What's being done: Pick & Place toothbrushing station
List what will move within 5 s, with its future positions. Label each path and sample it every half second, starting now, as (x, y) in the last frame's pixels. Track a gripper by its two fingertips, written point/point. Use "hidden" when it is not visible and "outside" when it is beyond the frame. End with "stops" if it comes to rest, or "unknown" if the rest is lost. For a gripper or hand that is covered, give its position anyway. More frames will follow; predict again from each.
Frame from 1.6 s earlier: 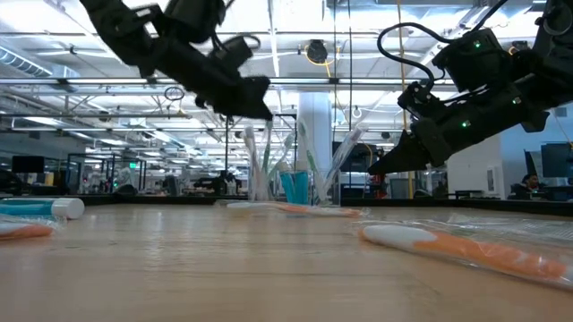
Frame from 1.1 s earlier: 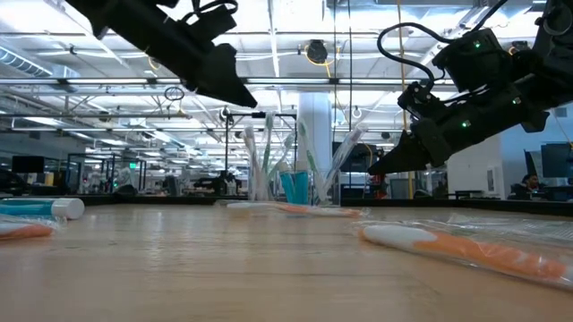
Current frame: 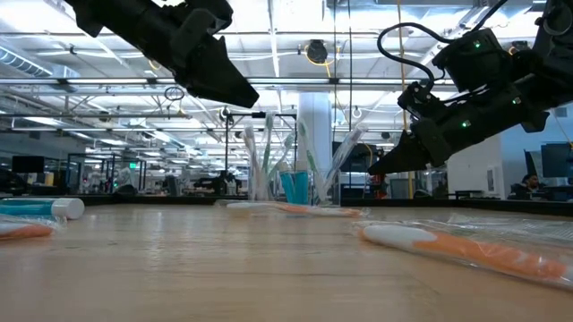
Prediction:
teal bottle with white cap: (38, 209) (38, 209) (38, 209) (38, 209) (118, 173) (198, 136) (269, 69) (279, 105) (289, 140) (288, 159) (284, 173)
robot's left gripper: (254, 104)/(258, 98) (223, 134)/(216, 127) (105, 188)/(86, 189) (84, 200)/(64, 206) (70, 216)/(53, 221) (191, 155)/(189, 157) (275, 53)/(281, 48) (289, 111)/(297, 109) (297, 111)/(306, 111) (293, 143)/(301, 143) (292, 154)/(300, 156)

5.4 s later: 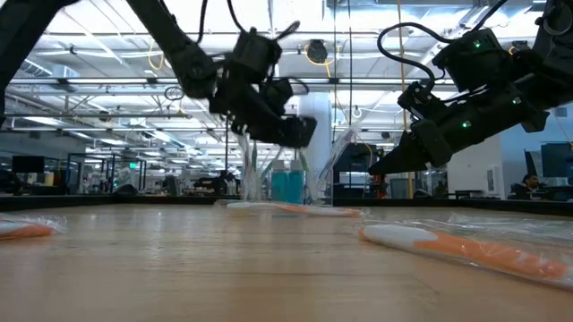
robot's left gripper: (285, 141)/(300, 144) (281, 99)/(294, 99) (228, 86)/(237, 85) (214, 89)/(221, 88) stops
robot's right gripper: (370, 172)/(371, 171) (370, 172)/(371, 171) (369, 170)/(371, 170) (351, 106)/(350, 111) (565, 128)/(556, 140) outside outside outside (570, 160)/(570, 160) (516, 144)/(510, 152) (434, 130)/(422, 135)

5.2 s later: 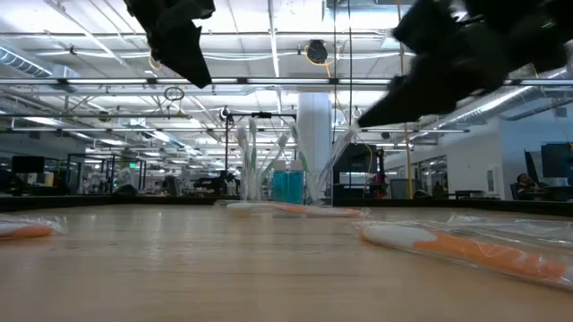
teal bottle with white cap: (280, 182) (280, 182) hidden (280, 182) (280, 182) (280, 182) (286, 182) (295, 183) stops
wrapped orange toothbrush: (294, 209) (294, 209) (297, 207) (303, 175) (309, 105) (308, 128) (321, 157) (330, 162) stops
clear toothbrush holder: (287, 188) (287, 188) (287, 188) (287, 188) (287, 188) (287, 188) (294, 188) (303, 189) stops
robot's left gripper: (205, 87)/(211, 84) (194, 70)/(200, 63) (188, 74)/(192, 68) (188, 72)/(192, 65) (188, 72)/(192, 65) (189, 72)/(193, 65) (188, 72)/(192, 65) stops
robot's right gripper: (367, 122)/(361, 126) (278, 183)/(275, 182) (281, 214)/(280, 212) (278, 154)/(279, 153) (295, 70)/(297, 70) (302, 113)/(303, 113) (310, 141)/(312, 141) (329, 139)/(335, 138) (330, 148)/(336, 146) (330, 127)/(339, 124) (329, 109)/(340, 104)

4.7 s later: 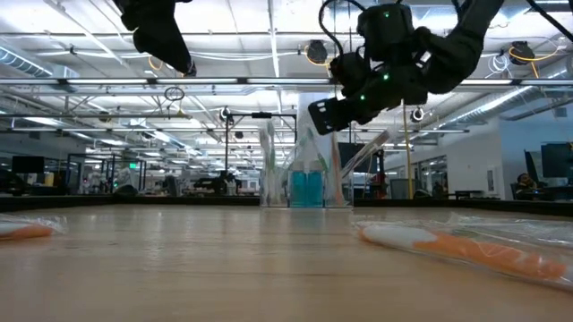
wrapped orange toothbrush: (13, 231) (13, 231) (13, 231) (13, 231) (12, 231) (12, 231) (11, 231) (104, 176) (197, 121) (280, 64) (320, 27)
robot's left gripper: (187, 72)/(189, 62) (187, 72)/(189, 62) (188, 71)/(190, 61) (189, 71)/(192, 60) (157, 60)/(151, 29) outside outside outside (180, 141)/(180, 142) (303, 53)/(303, 55) (322, 28)/(319, 33)
robot's right gripper: (328, 122)/(340, 118) (336, 104)/(345, 101) (441, 153)/(436, 159) (486, 160)/(478, 170) (462, 158)/(456, 165) (455, 151)/(448, 159) (454, 151)/(448, 159) (368, 97)/(366, 102) (314, 65)/(315, 74) (326, 79)/(326, 95) (321, 72)/(324, 91)

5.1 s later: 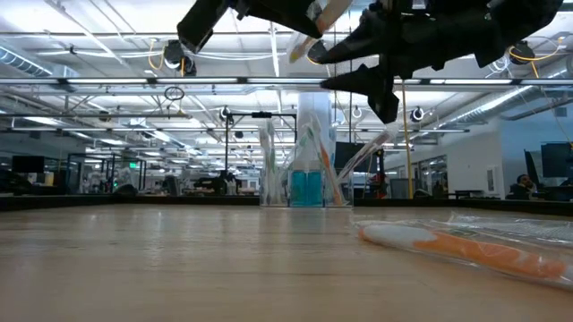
wrapped orange toothbrush: (322, 22) (321, 20) (313, 34) (320, 48) (328, 48) (338, 68) (341, 97) (339, 107) (338, 107) (327, 94) (310, 88)
robot's left gripper: (323, 28)/(319, 33) (324, 28)/(320, 33) (313, 40)/(309, 45) (323, 48)/(319, 52) (331, 39)/(327, 44) (332, 49)/(328, 54) (334, 24)/(323, 45) (270, 8)/(270, 8) (292, 63)/(294, 52) (284, 72)/(285, 58) (311, 79)/(314, 64)
robot's right gripper: (319, 65)/(321, 85) (315, 50)/(316, 71) (313, 43)/(314, 63) (314, 41)/(315, 62) (313, 37)/(313, 49) (313, 43)/(313, 46) (315, 66)/(315, 68) (317, 77)/(317, 79) (316, 75)/(316, 77) (311, 64)/(312, 66) (297, 60)/(297, 62)

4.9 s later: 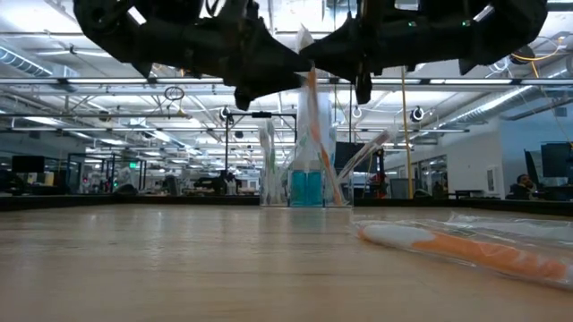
wrapped orange toothbrush: (312, 88) (306, 89) (305, 93) (300, 100) (276, 100) (274, 150) (273, 154) (272, 157) stops
robot's left gripper: (305, 80)/(308, 66) (313, 85)/(317, 72) (313, 87)/(313, 86) (307, 101)/(307, 100) (279, 96)/(281, 96) (281, 143)/(283, 142) (281, 159)/(283, 159) (273, 162)/(281, 163) (246, 146)/(255, 149) (245, 153)/(249, 151) (248, 150)/(252, 148)
robot's right gripper: (301, 57)/(301, 59) (296, 59)/(296, 61) (296, 65)/(296, 67) (299, 74)/(302, 83) (320, 92)/(323, 102) (320, 93)/(323, 102) (320, 93)/(323, 102) (321, 94)/(324, 103) (333, 59)/(331, 72) outside/(444, 13) outside

